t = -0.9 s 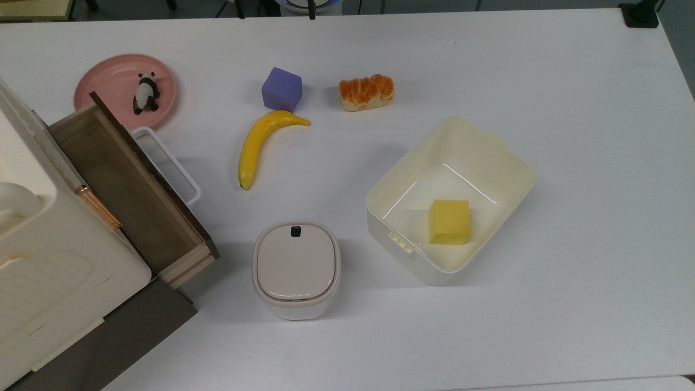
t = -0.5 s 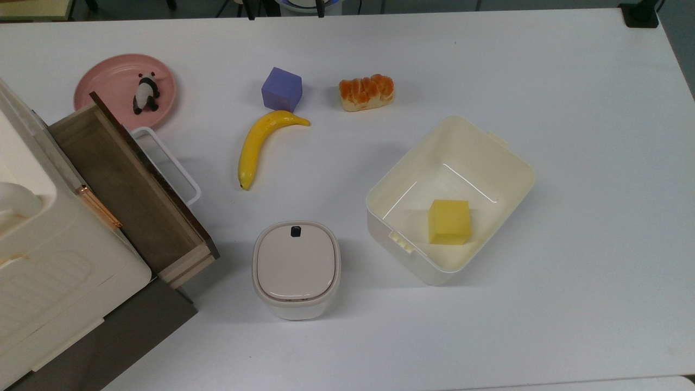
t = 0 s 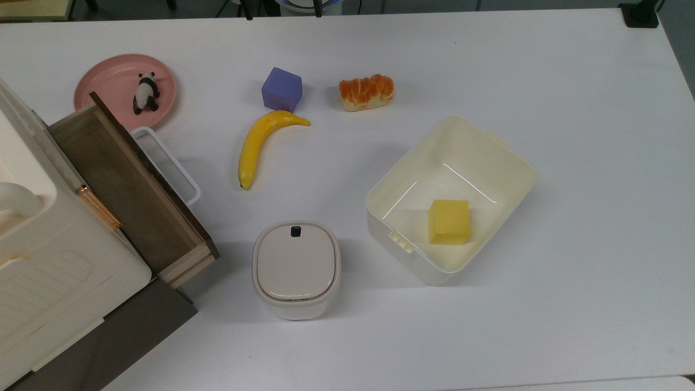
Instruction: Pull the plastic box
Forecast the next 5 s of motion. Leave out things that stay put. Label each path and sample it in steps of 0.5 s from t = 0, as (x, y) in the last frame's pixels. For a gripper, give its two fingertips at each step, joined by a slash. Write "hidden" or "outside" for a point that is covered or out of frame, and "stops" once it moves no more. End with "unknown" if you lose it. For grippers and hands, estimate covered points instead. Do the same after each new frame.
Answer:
cream plastic box: (450, 200) (450, 200) (450, 200) (450, 200) (450, 200) (450, 200) (450, 200) (448, 198) (435, 186) (409, 171) (394, 160)
yellow cube: (450, 222) (450, 222) (450, 222) (450, 222) (450, 222) (450, 222) (450, 222) (449, 220) (437, 208) (413, 194) (399, 184)
gripper: (254, 16)/(317, 14) (256, 18)/(318, 15) (256, 19)/(318, 16) (257, 25)/(320, 21) (340, 124)/(394, 104) (386, 167)/(422, 135) (401, 185)/(430, 152) (396, 188)/(423, 155) (383, 180)/(410, 148) (356, 159)/(386, 127) (341, 143)/(372, 112)

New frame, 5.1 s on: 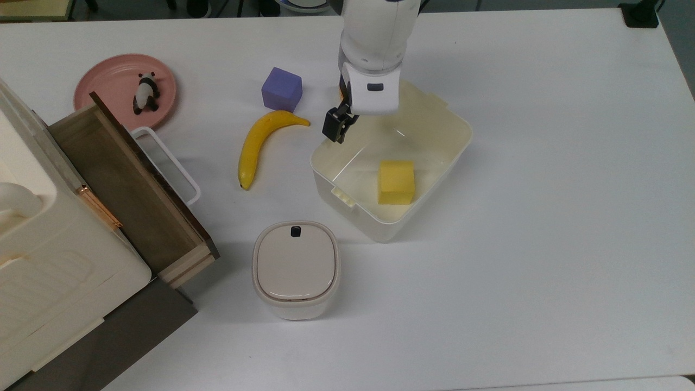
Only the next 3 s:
gripper: (339, 139)/(370, 109) (329, 132)/(367, 106) (312, 85)/(372, 82) (274, 33)/(333, 41) (270, 39)/(328, 48) stops

